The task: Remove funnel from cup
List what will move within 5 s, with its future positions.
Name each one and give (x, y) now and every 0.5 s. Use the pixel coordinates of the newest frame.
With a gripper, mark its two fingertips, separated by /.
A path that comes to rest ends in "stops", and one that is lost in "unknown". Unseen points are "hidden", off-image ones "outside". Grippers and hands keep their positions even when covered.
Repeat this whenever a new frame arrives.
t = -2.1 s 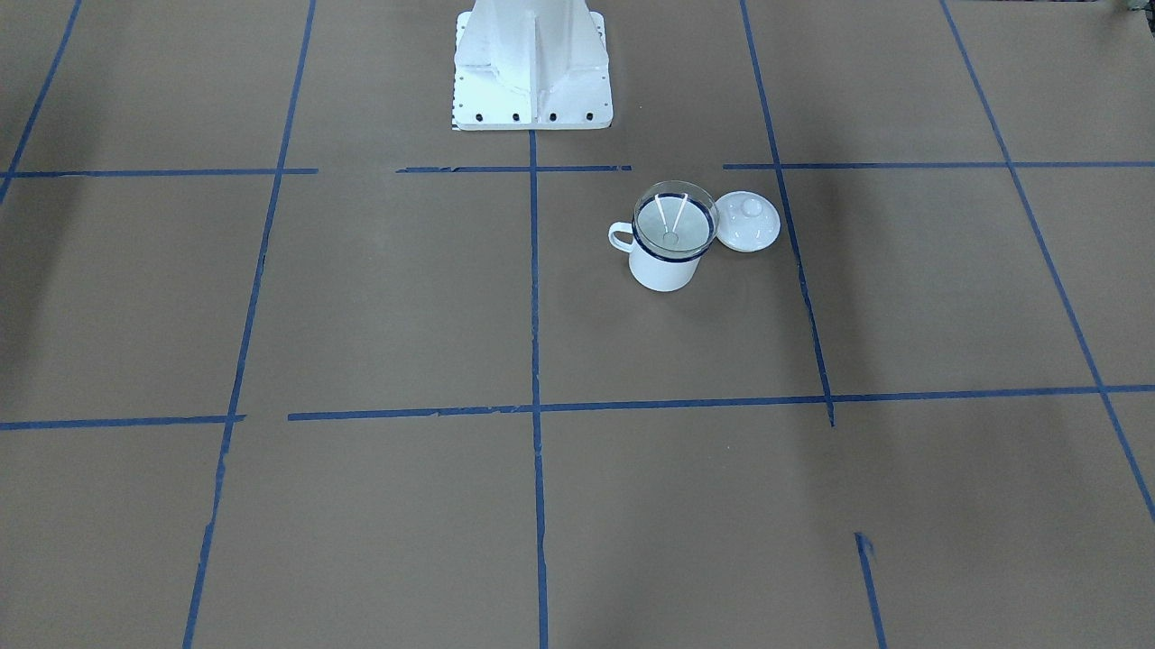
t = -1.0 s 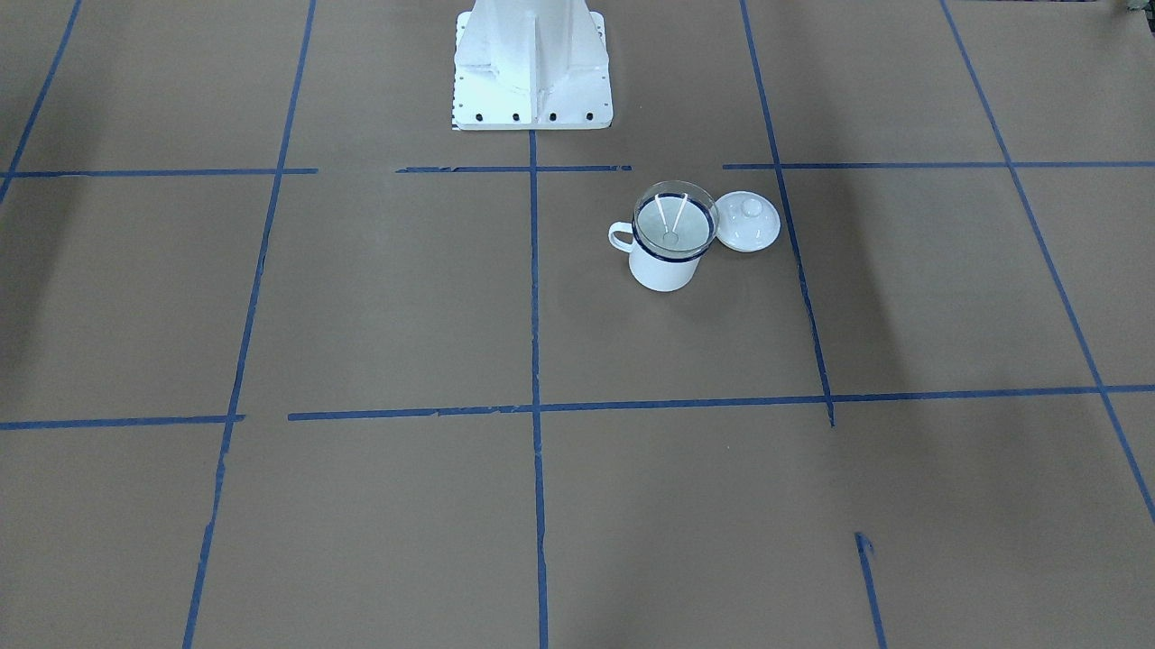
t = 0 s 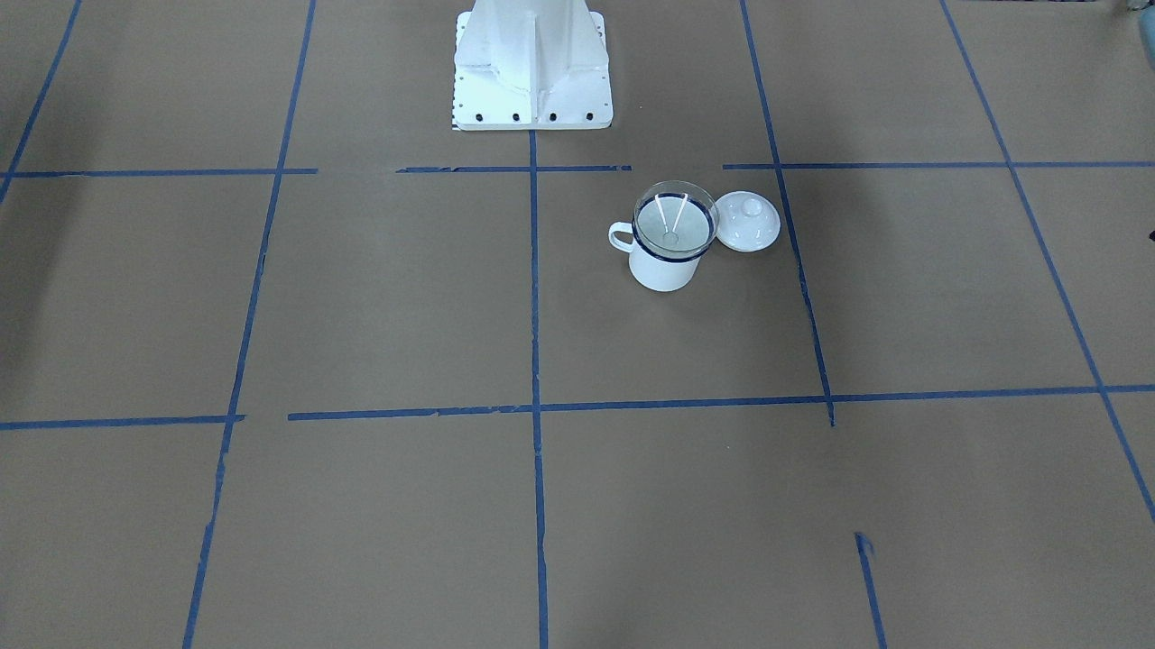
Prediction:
clear plastic funnel: (673, 224) (673, 224) (673, 224) (673, 224) (673, 224) (673, 224) (673, 224) (683, 227) (702, 235) (718, 333) (731, 440)
robot's left gripper: outside (1031, 251)/(989, 273) (857, 251)/(814, 284) (743, 226)/(700, 267) (695, 227)/(653, 267) (678, 232)/(642, 266) (659, 243)/(651, 251) (655, 226)/(653, 227) (672, 239)/(671, 240) (687, 351)/(686, 353) (735, 452)/(734, 454)

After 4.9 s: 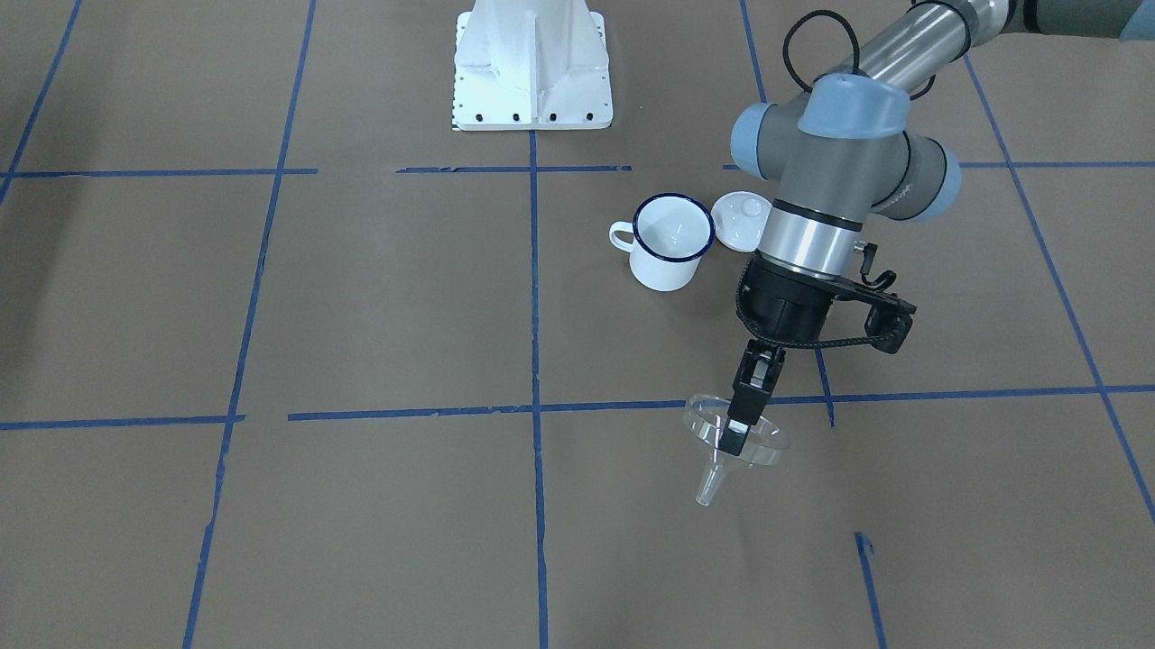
robot's left gripper: (727, 447)/(726, 448) (767, 471)/(767, 472) (738, 457)/(737, 458) (728, 451)/(728, 452) (730, 452)/(729, 453) (735, 431)/(725, 448) (757, 359)/(732, 382) (804, 281)/(767, 309) (817, 232)/(778, 264) (776, 205)/(739, 237) (763, 199)/(731, 227)

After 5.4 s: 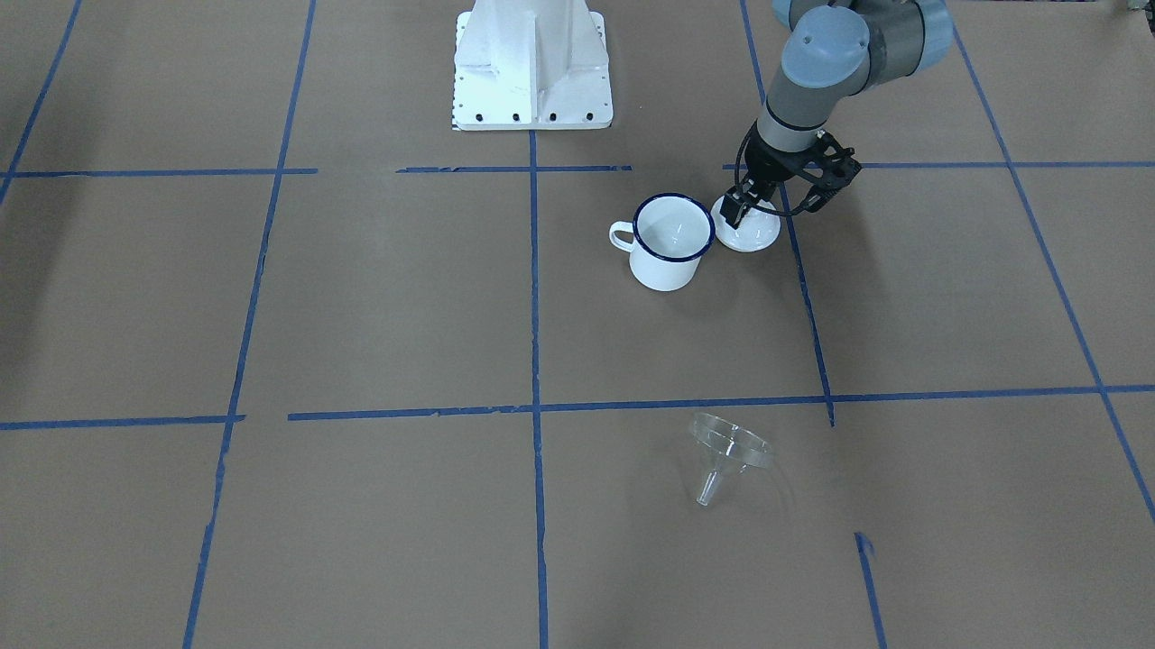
white round lid: (745, 220) (745, 220) (745, 220) (745, 220) (744, 220) (746, 214) (758, 186) (744, 182) (704, 203) (689, 214) (683, 218)
robot's left gripper: (761, 201)/(732, 225) (762, 188)/(733, 210) (762, 192)/(733, 211) (763, 202)/(735, 219) (764, 206)/(739, 222) (758, 205)/(742, 215) (777, 164)/(761, 176) (760, 160)/(743, 172) (716, 188)/(698, 201) (701, 198)/(684, 211) (698, 203)/(681, 216)

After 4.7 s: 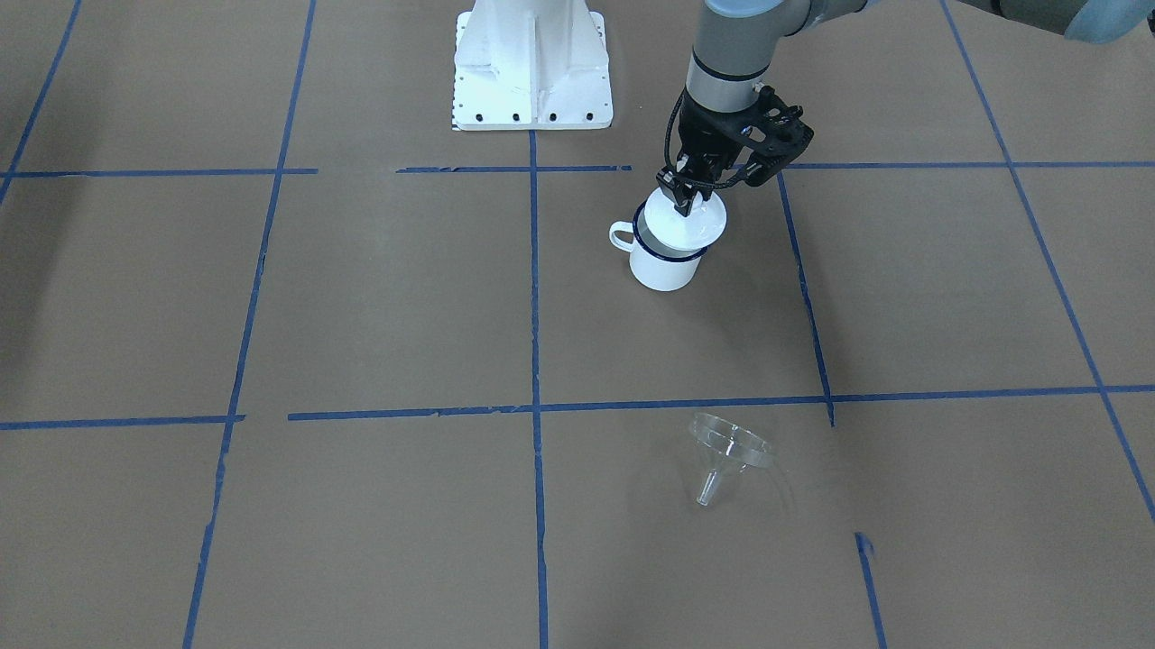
robot's left gripper: (701, 200)/(683, 213) (695, 204)/(678, 218) (692, 208)/(674, 221) (693, 208)/(675, 221) (692, 208)/(675, 221) (693, 208)/(675, 221) (692, 208)/(675, 221) (693, 201)/(667, 221) (711, 191)/(662, 223) (823, 226)/(759, 246) (1092, 247)/(1014, 252)

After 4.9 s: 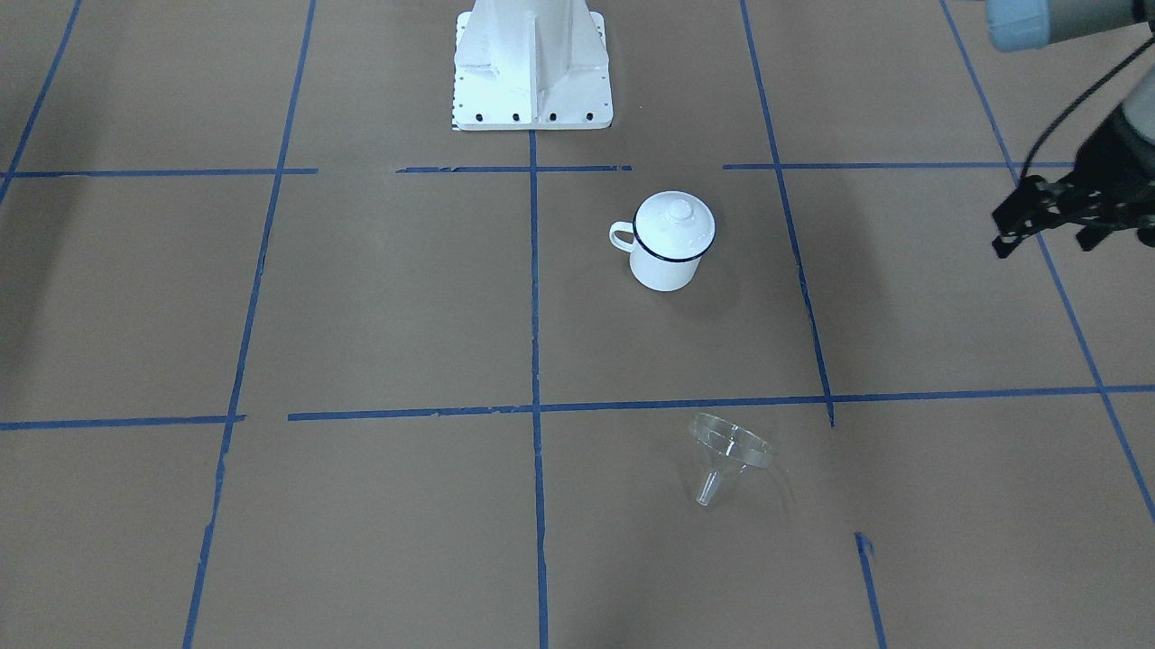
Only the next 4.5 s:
robot's left gripper: (1061, 247)/(984, 253) outside outside outside outside outside outside outside stops

